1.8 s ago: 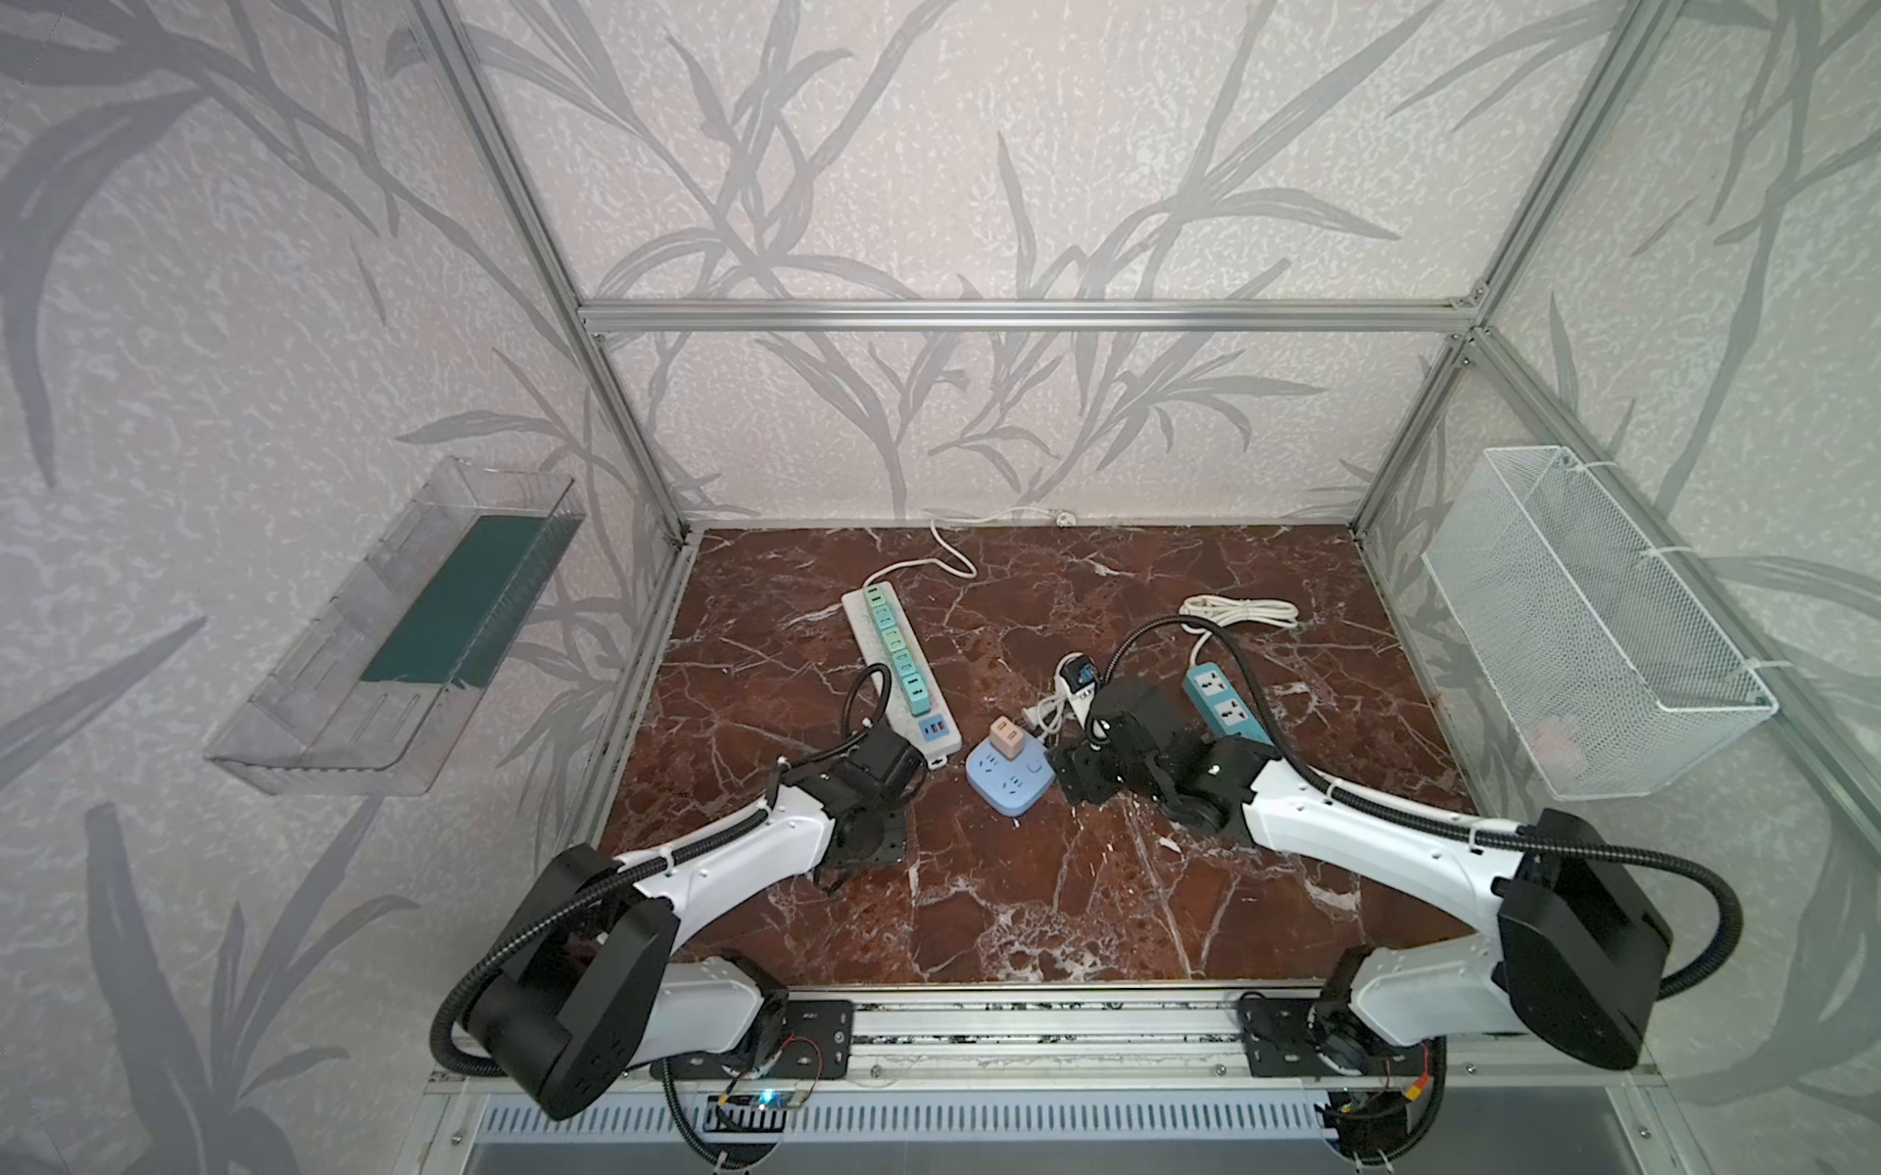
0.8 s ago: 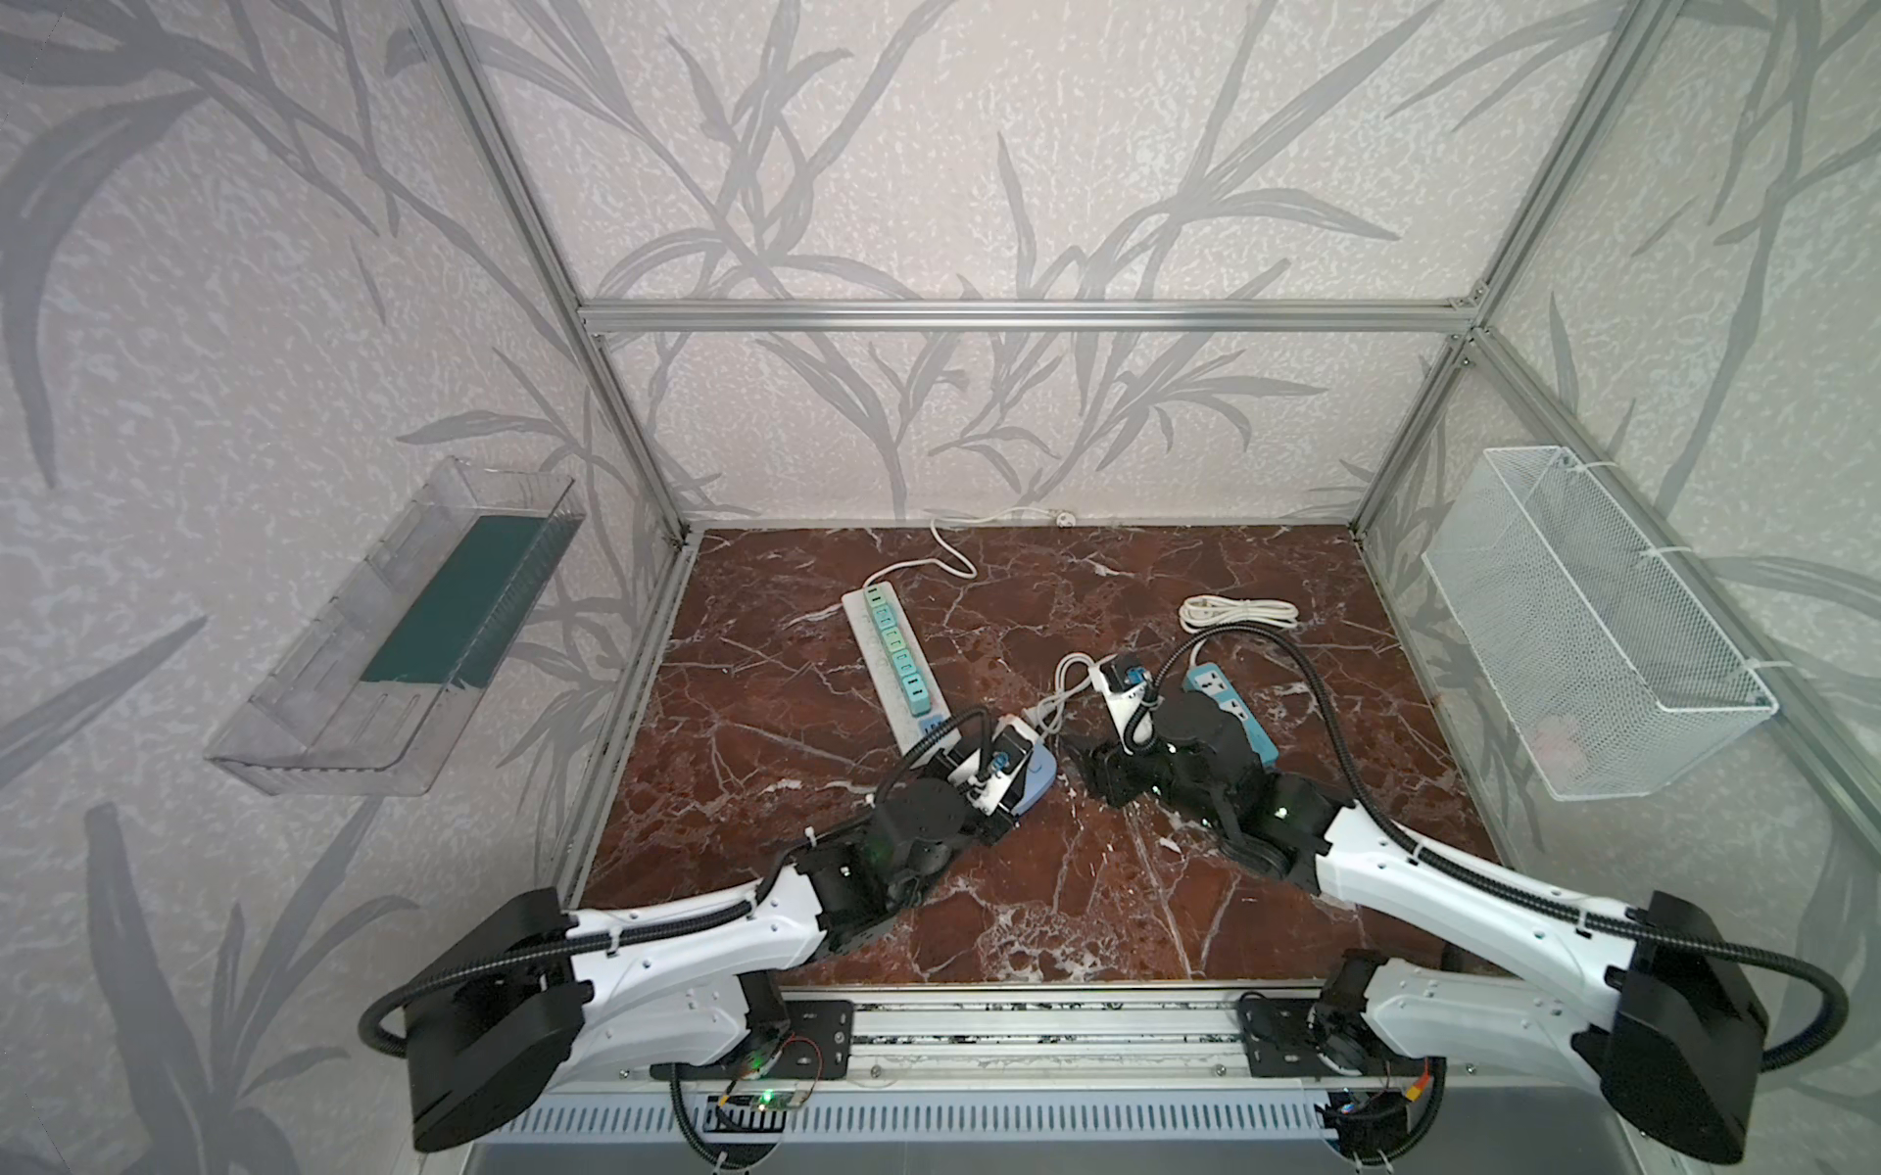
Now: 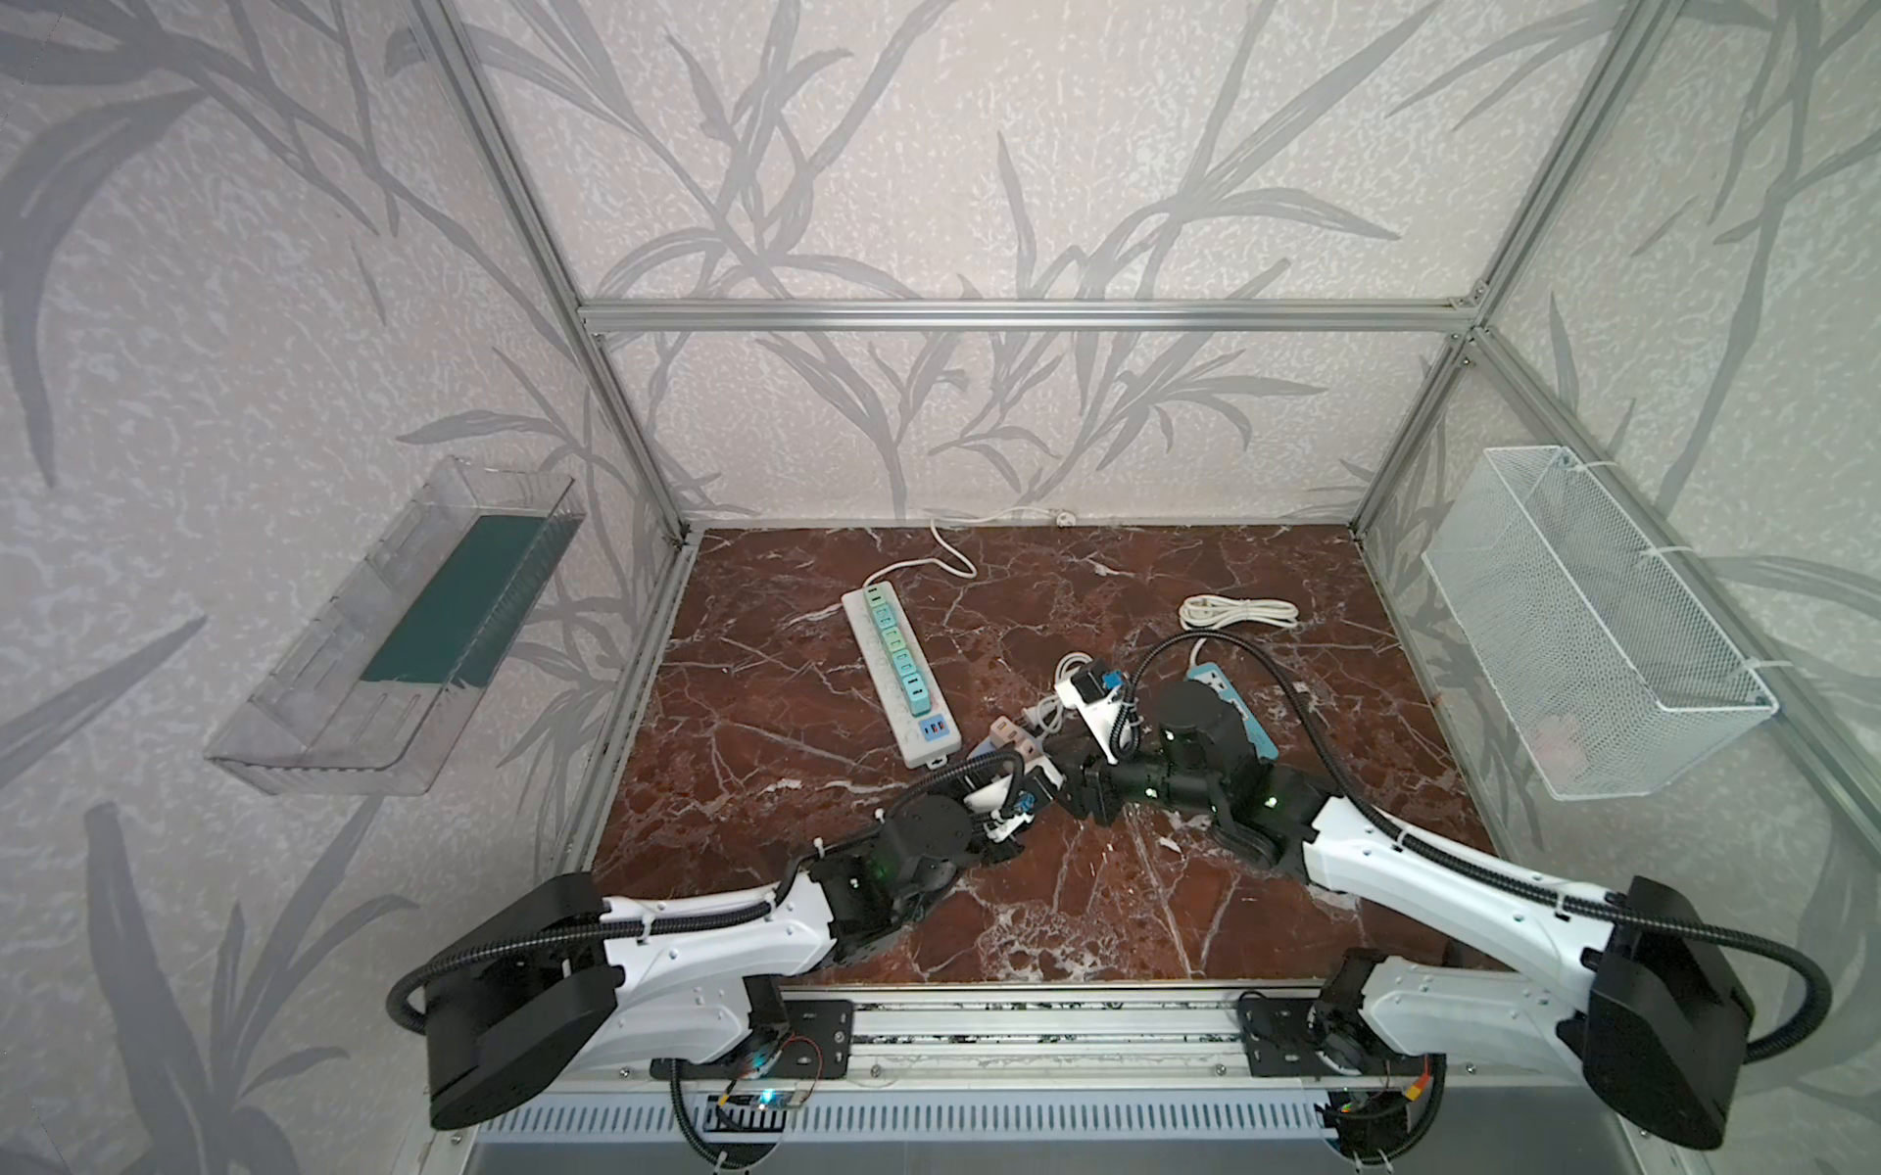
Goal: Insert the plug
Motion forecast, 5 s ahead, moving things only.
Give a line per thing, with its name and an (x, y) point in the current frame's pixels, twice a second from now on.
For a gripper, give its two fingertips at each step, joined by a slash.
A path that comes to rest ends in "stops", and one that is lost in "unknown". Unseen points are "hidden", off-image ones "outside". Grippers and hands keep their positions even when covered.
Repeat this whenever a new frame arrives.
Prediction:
robot's left gripper: (1019, 753)/(1039, 779) (1020, 755)/(1039, 780) (989, 738)/(1032, 778) (826, 771)/(890, 766) (804, 804)/(860, 791) (811, 807)/(868, 794) stops

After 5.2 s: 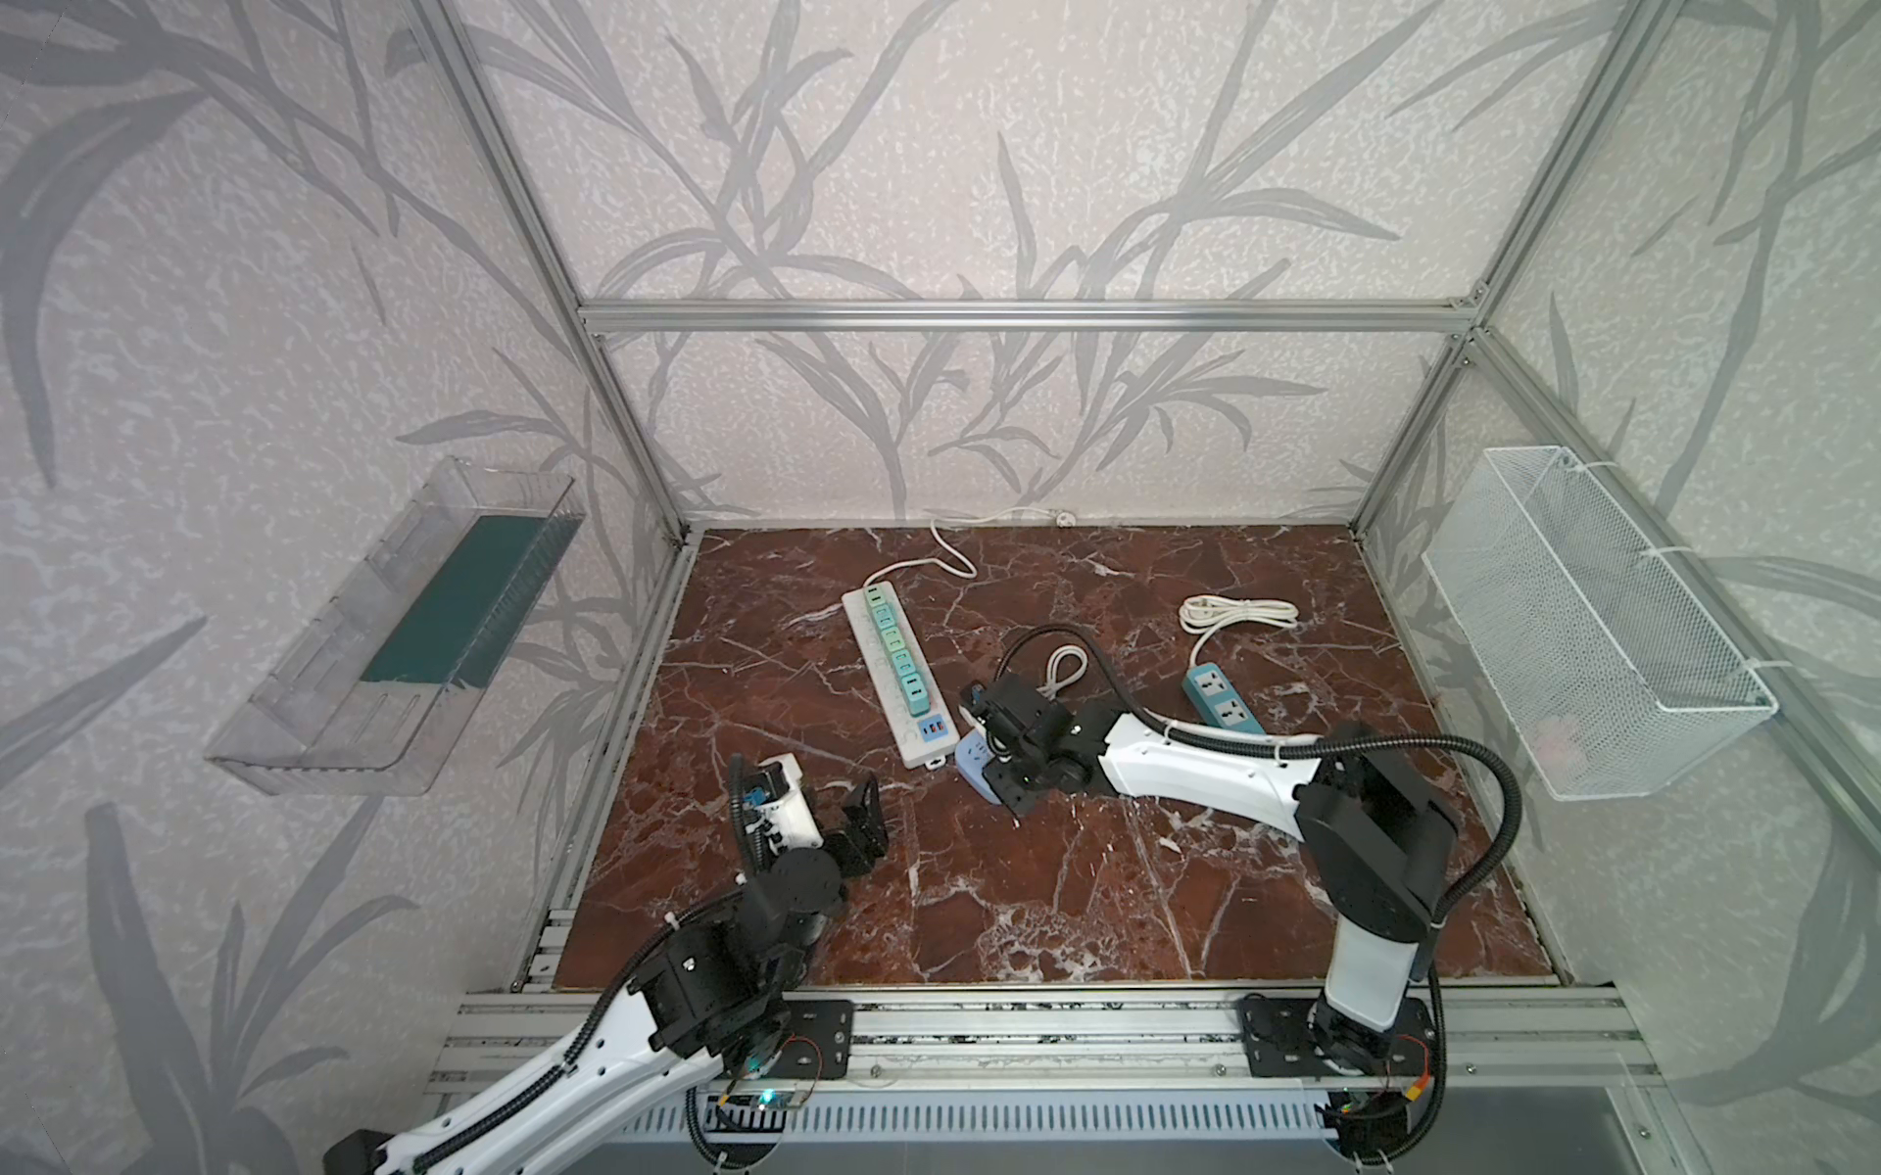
teal power strip: (1228, 720) (1228, 720) (1228, 720) (1228, 720) (1228, 720) (1228, 720) (1196, 717) (1146, 725) (1132, 738) stops
robot's left gripper: (818, 794)/(871, 779) (818, 782)/(872, 768) (822, 782)/(876, 769) (831, 780)/(884, 767) (864, 766)/(917, 755) (898, 758)/(948, 745) stops
robot's right gripper: (995, 783)/(1016, 763) (998, 748)/(1029, 721) (1011, 751)/(1040, 728) (1019, 743)/(1053, 717) (1184, 719)/(1255, 718) (1190, 725)/(1257, 728) (1169, 735)/(1217, 738) (1130, 764)/(1163, 762) (1117, 772)/(1178, 770) (1312, 788)/(1376, 830) (1315, 814)/(1368, 861)

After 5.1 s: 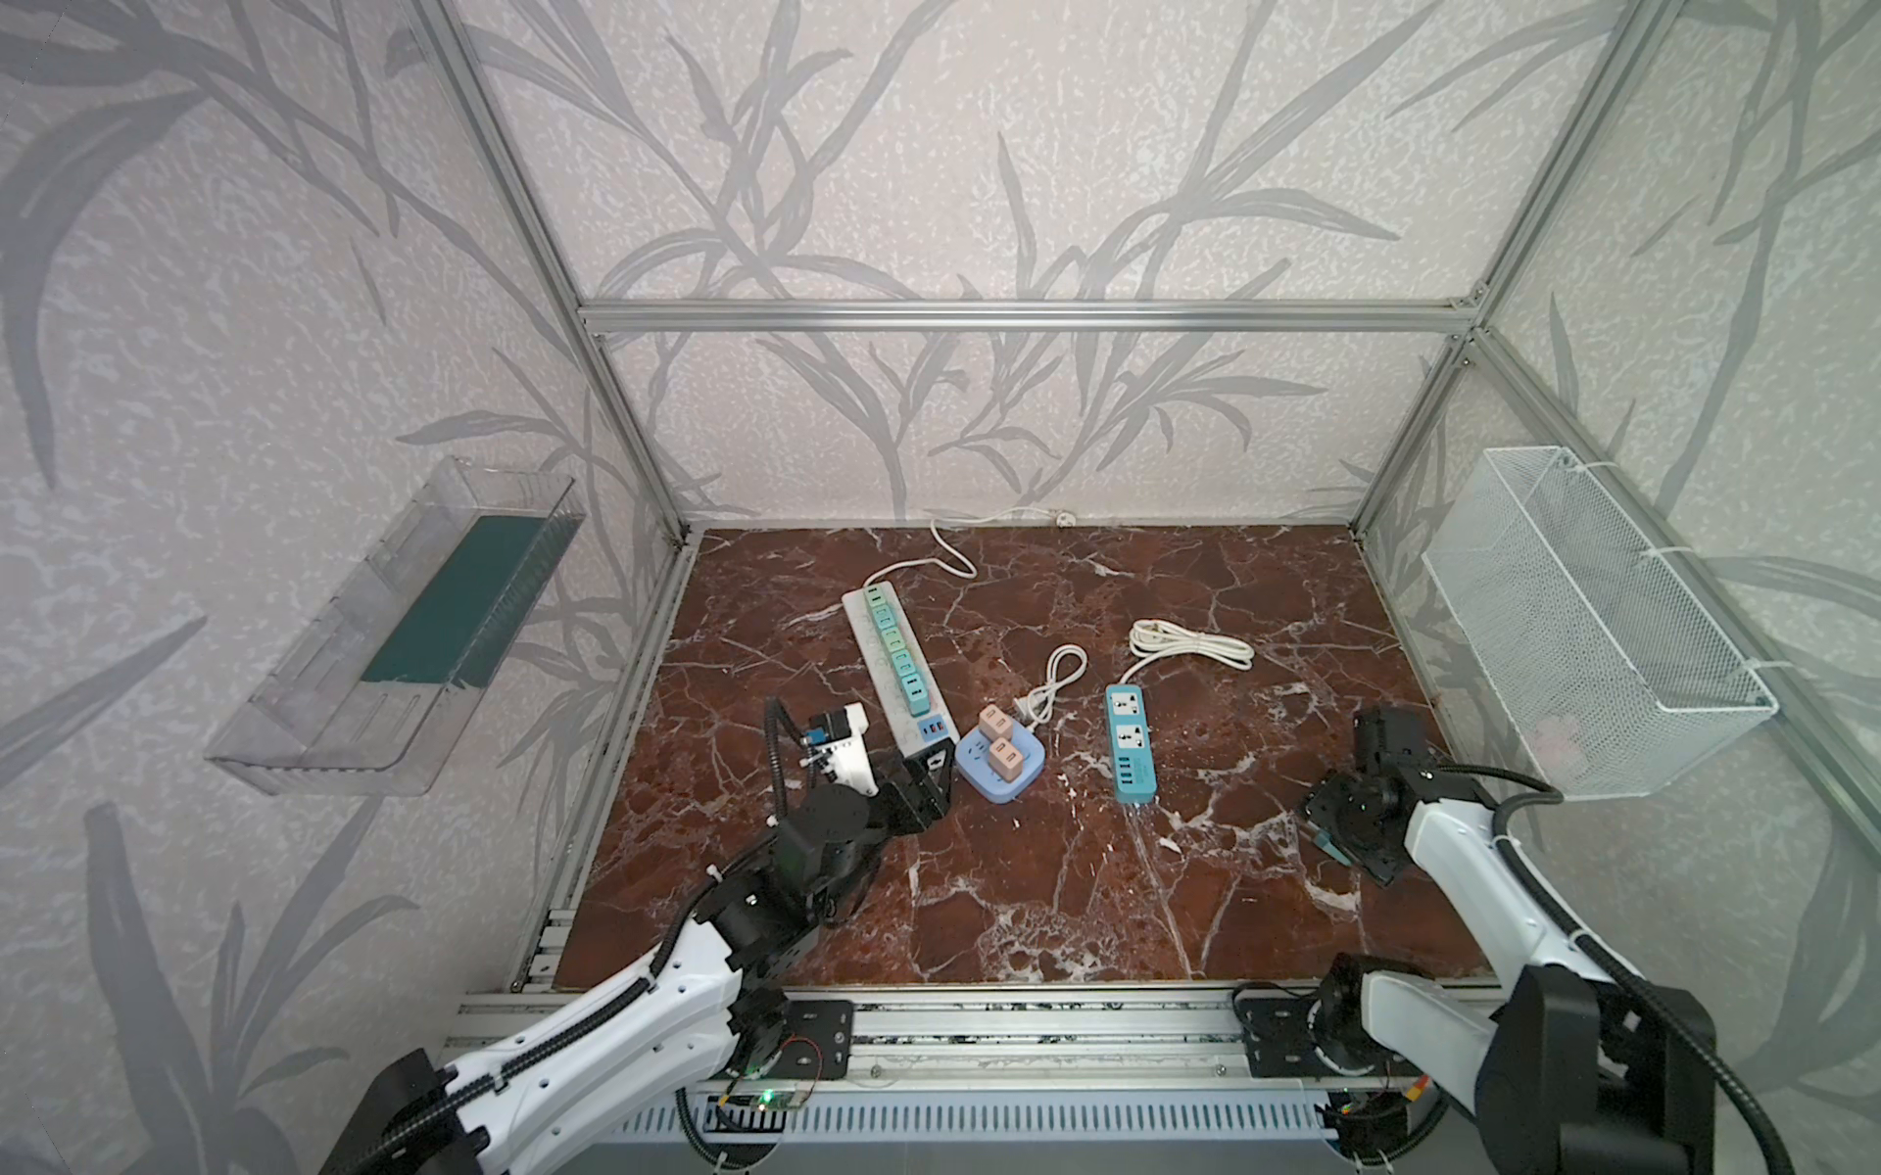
teal plug: (1334, 840) (1302, 811) (1287, 789) (1255, 785) (1249, 785) hidden hidden hidden (1067, 867) stops
robot's left gripper: (905, 757)/(948, 743) (904, 759)/(949, 745) (905, 762)/(950, 748) (907, 758)/(953, 745) (911, 765)/(956, 752) (900, 757)/(946, 744) (862, 751)/(912, 739) (857, 751)/(911, 739) (877, 741)/(932, 730) (909, 720)/(964, 715) (983, 715)/(1052, 741)
robot's right gripper: (1310, 810)/(1358, 853) (1271, 795)/(1309, 823) (1251, 751)/(1299, 777) (1219, 759)/(1268, 779) (1219, 784)/(1262, 796) (1220, 783)/(1248, 788) (1092, 807)/(1117, 791) (1054, 911)/(1077, 883) (1074, 898)/(1107, 858) (1109, 818)/(1152, 790) (1149, 787)/(1219, 775)

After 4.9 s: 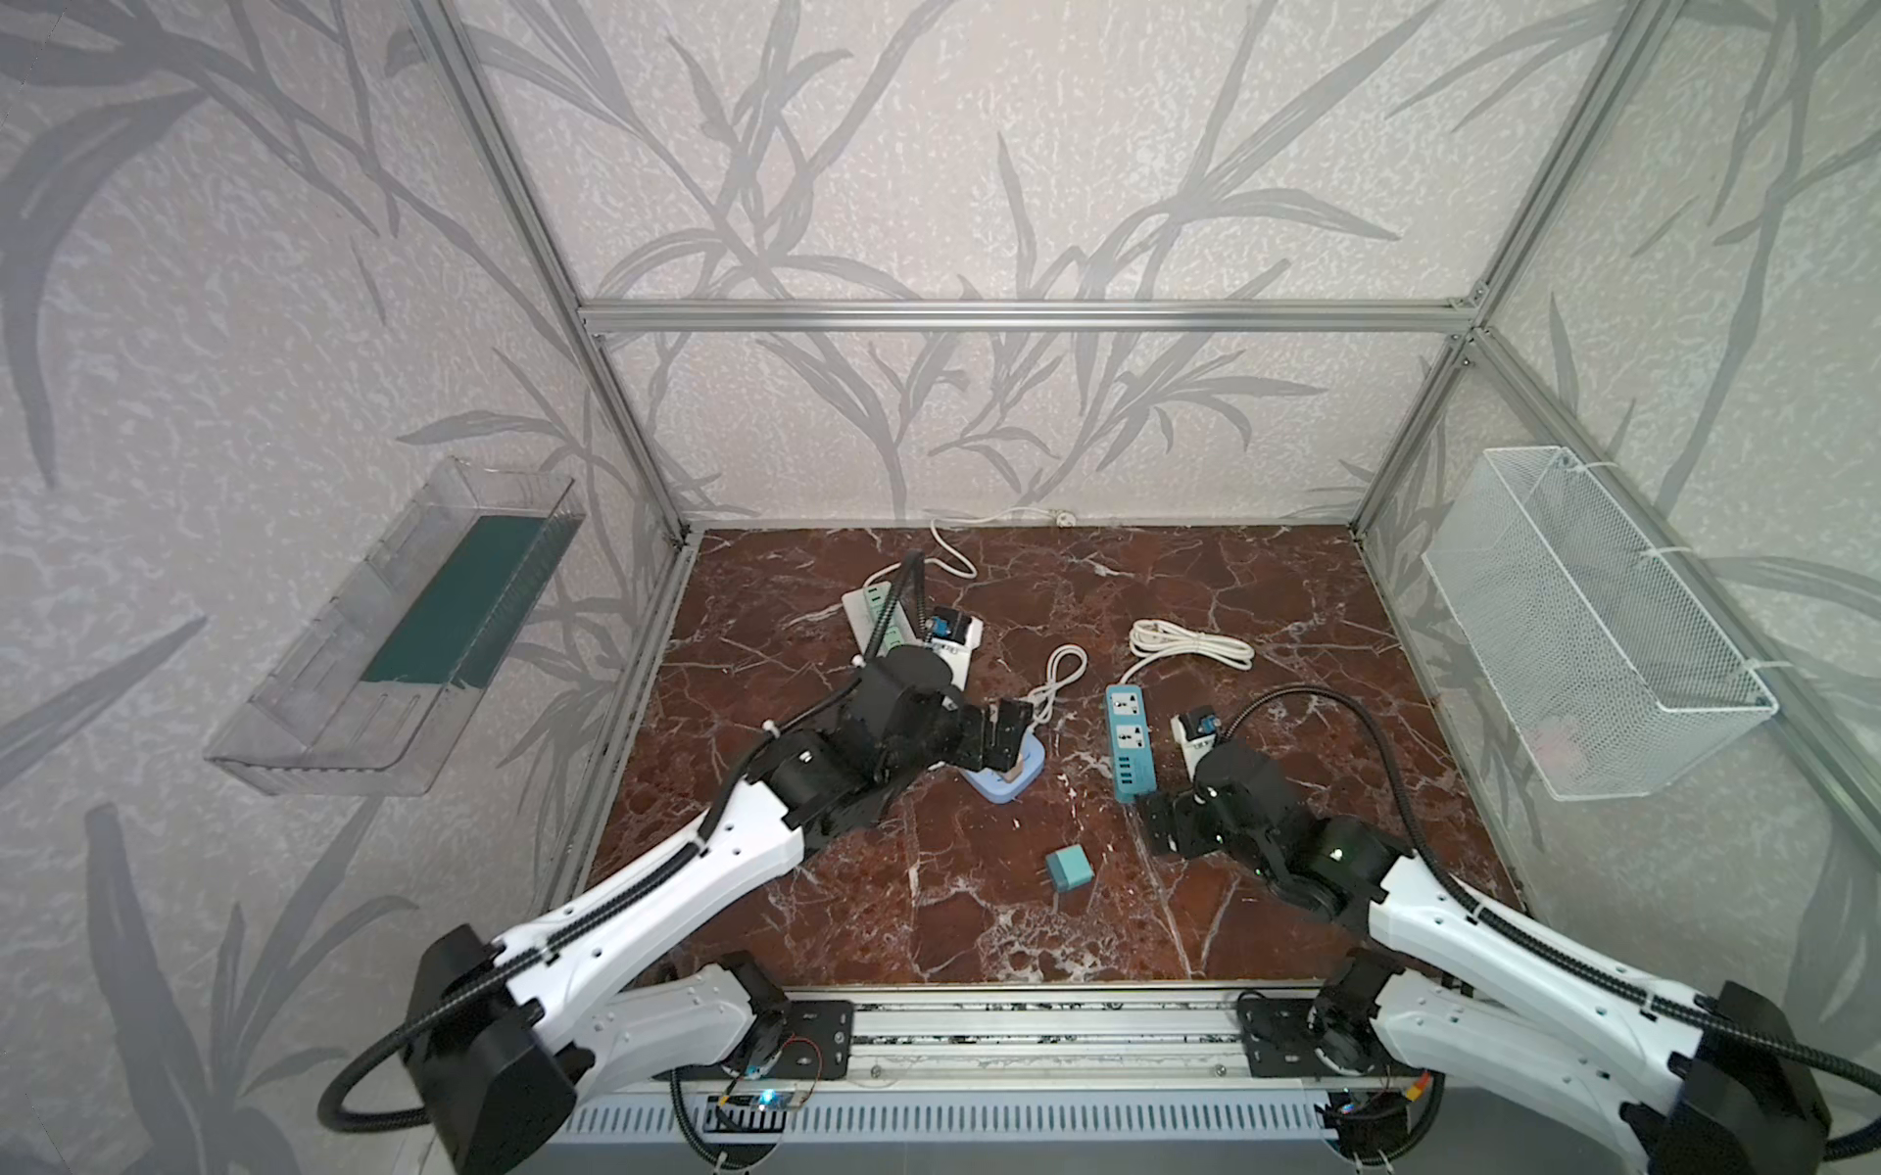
teal plug: (1070, 867) (1073, 869) hidden hidden hidden hidden hidden (1045, 783) (1050, 773) (1090, 705) hidden
robot's left gripper: (959, 697)/(1030, 714) (1030, 806)/(1076, 854) (1032, 844)/(1065, 898) (1059, 874)/(1073, 898) (1061, 840)/(1077, 865) (1026, 772)/(1048, 792) (1029, 771)/(1052, 792) (1035, 784)/(1056, 806) (1025, 786)/(1049, 811) (902, 724)/(969, 736) (850, 733)/(917, 726)
robot's right gripper: (1138, 798)/(1207, 777) (1185, 780)/(1255, 788) (1184, 774)/(1249, 785) (1184, 775)/(1246, 785) (1185, 781)/(1235, 790) (1147, 771)/(1147, 771) (1062, 783)/(1085, 769) (1031, 787)/(1054, 774) (1027, 790)/(1040, 783) (1113, 677)/(1130, 672) (1141, 679)/(1158, 676)

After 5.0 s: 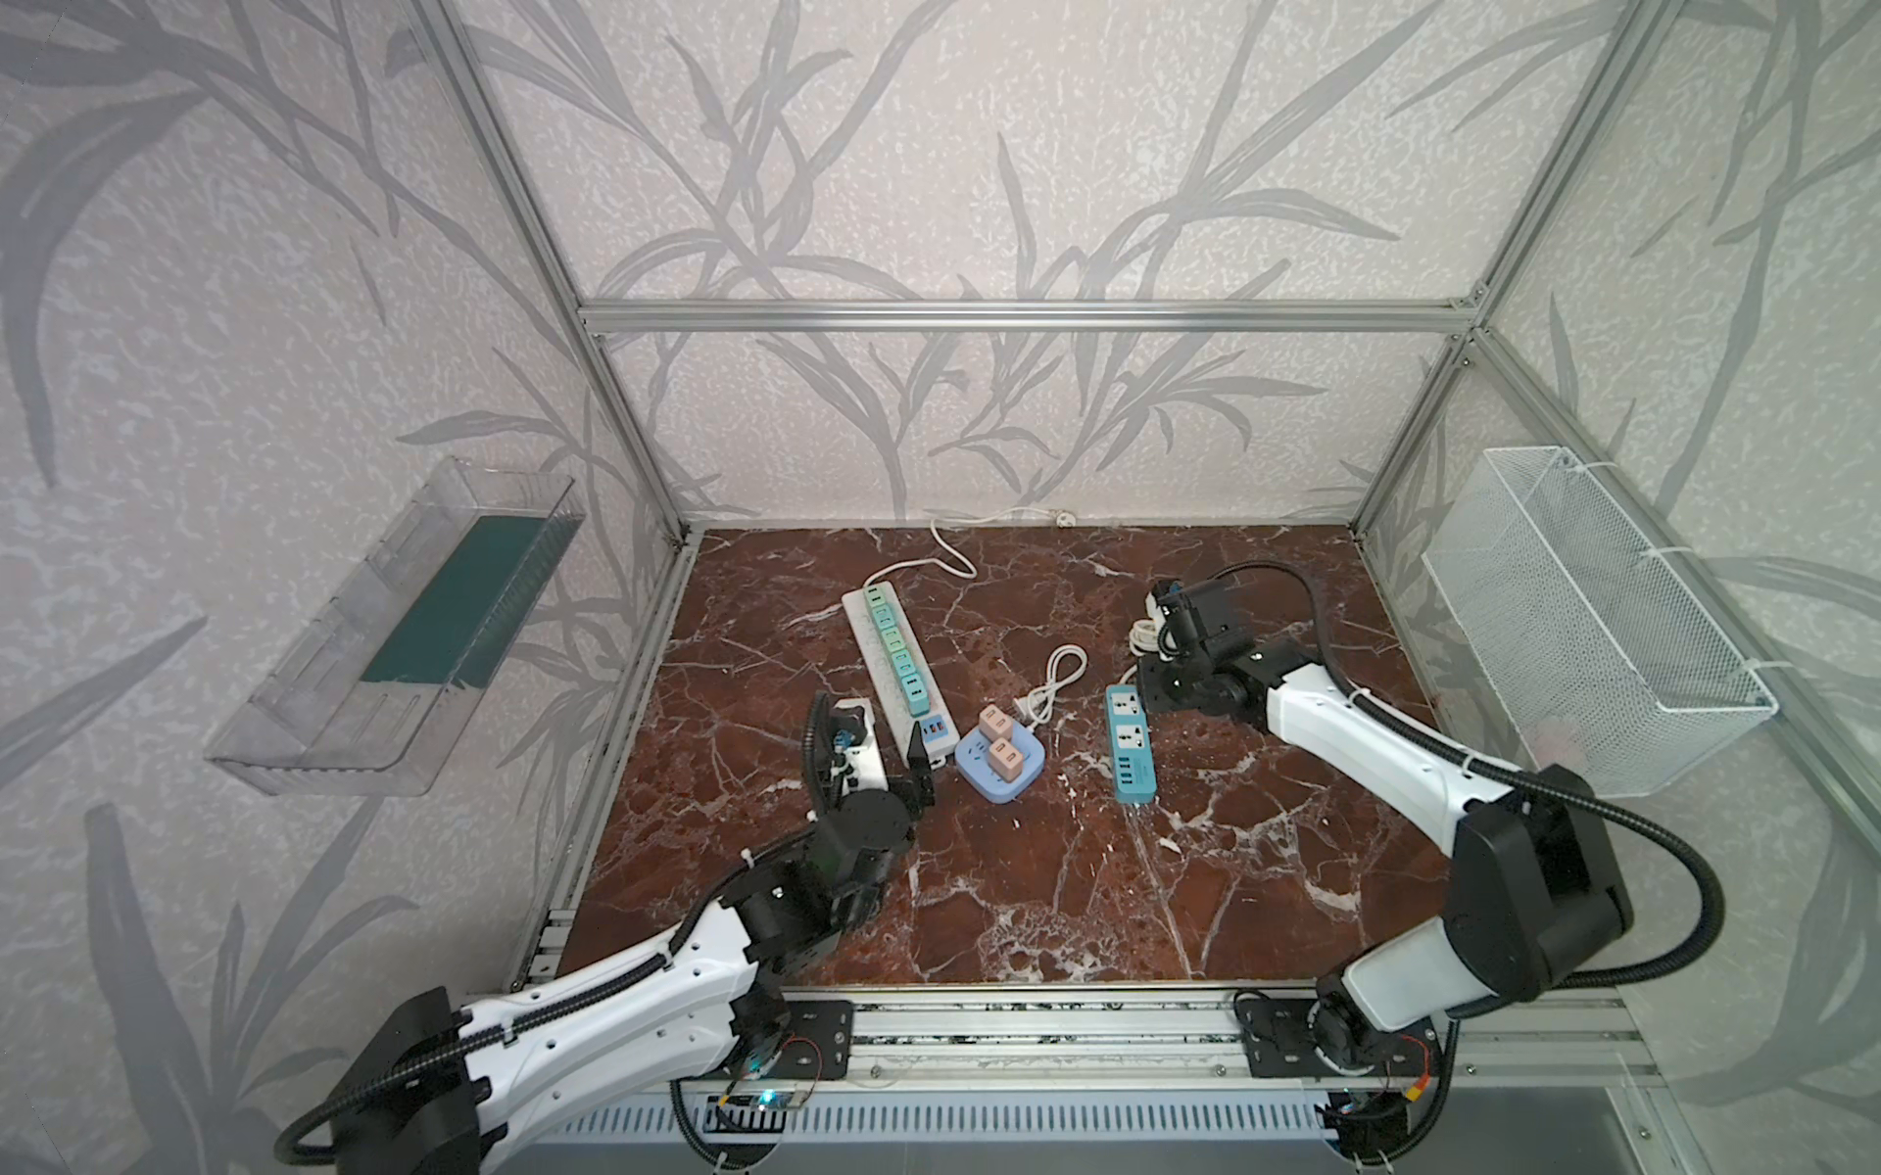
robot's left gripper: (850, 733)/(917, 726) (855, 740)/(920, 734) (863, 741)/(927, 737) (861, 741)/(925, 736) (861, 743)/(925, 738) (861, 745)/(924, 740) (861, 751)/(922, 746) (854, 748)/(916, 742) (848, 735)/(911, 730) (847, 737)/(911, 732) (830, 688)/(915, 678)
robot's right gripper: (1141, 679)/(1158, 676) (1130, 689)/(1147, 687) (1132, 684)/(1149, 682) (1127, 684)/(1144, 682) (1120, 683)/(1137, 681) (1110, 686)/(1126, 684) (1106, 685)/(1122, 683) (1099, 720)/(1133, 714) (1121, 679)/(1157, 675) (1119, 685)/(1151, 682) (1129, 656)/(1192, 652)

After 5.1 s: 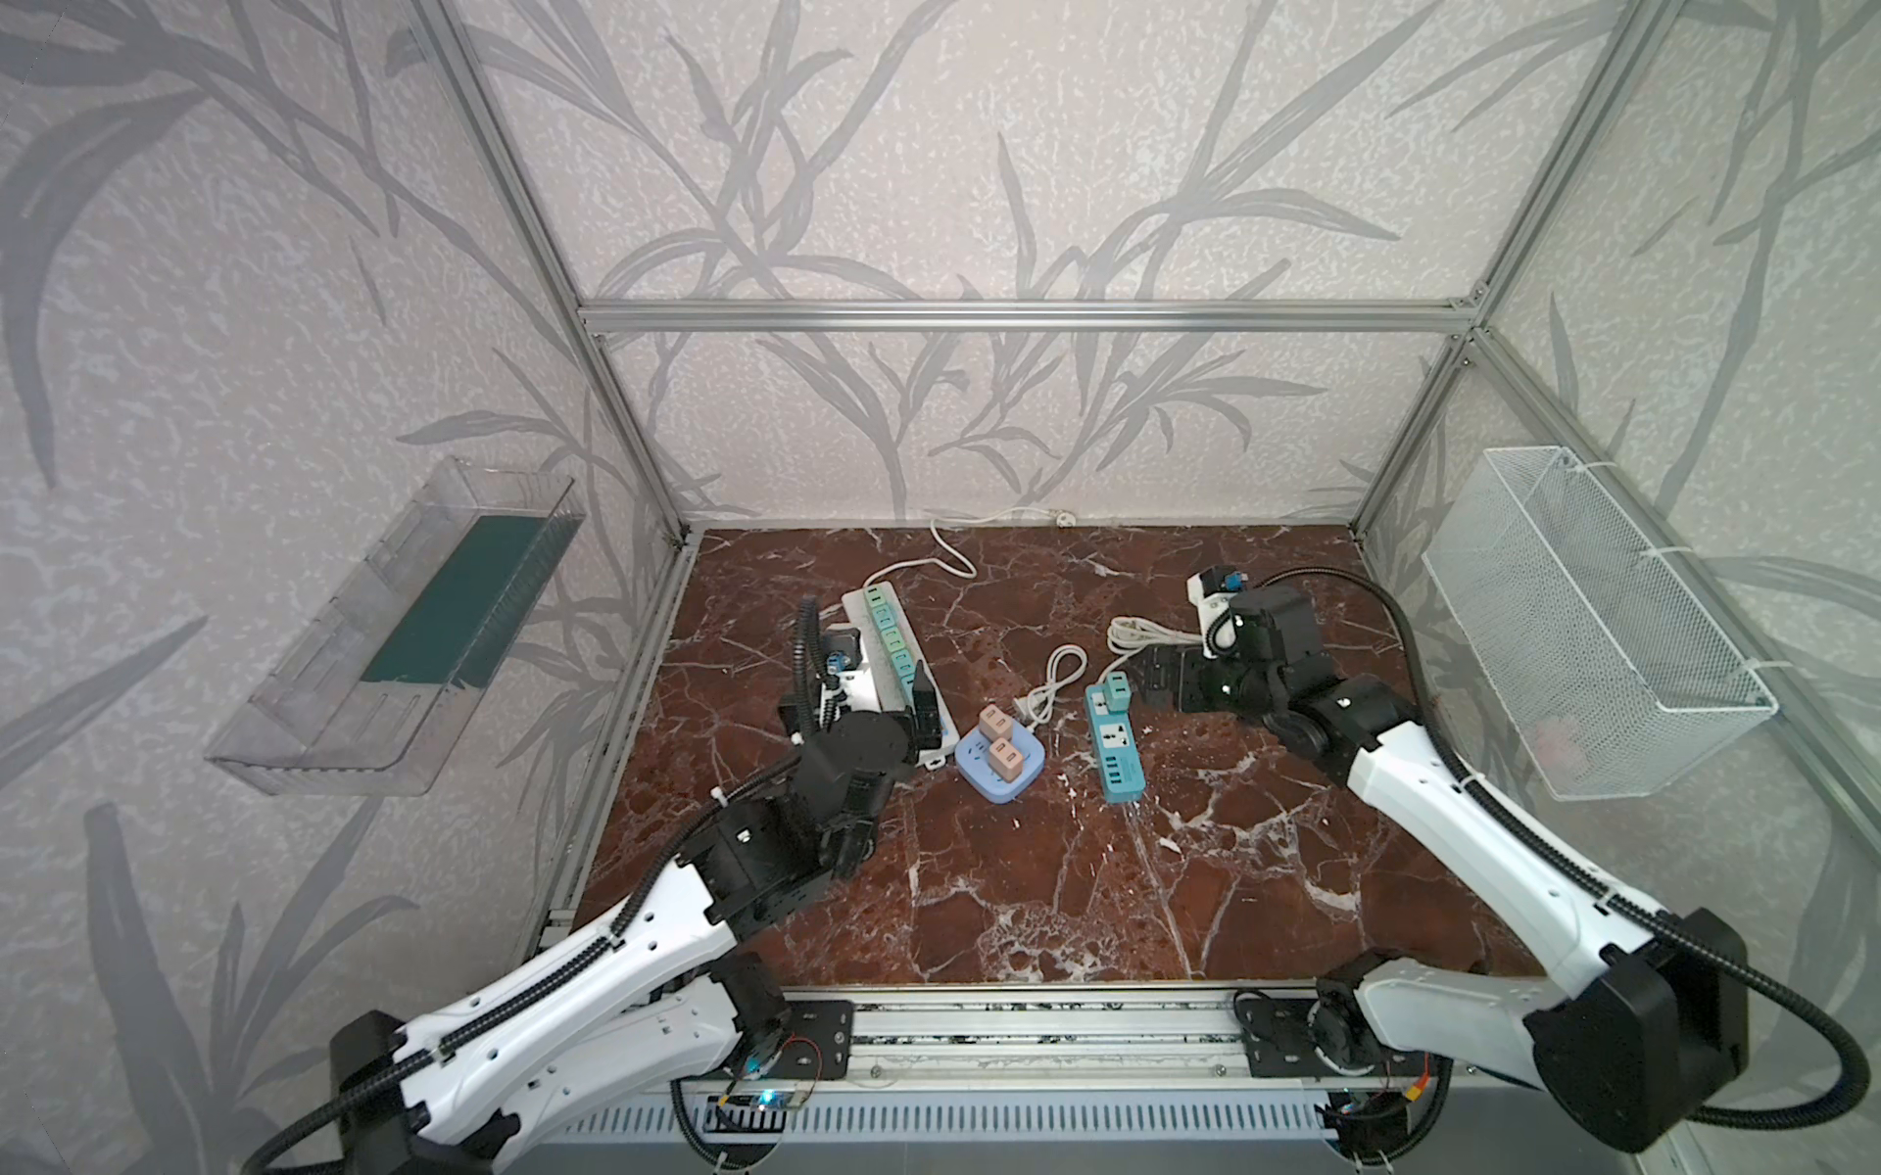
robot's left gripper: (830, 674)/(918, 668) (729, 690)/(808, 671) (716, 718)/(787, 697) (722, 700)/(790, 679) stops
robot's right gripper: (1127, 664)/(1192, 660) (1123, 678)/(1188, 667) (1135, 677)/(1200, 659) (1198, 684)/(1272, 668) (1194, 717)/(1264, 700) (1211, 677)/(1283, 669) stops

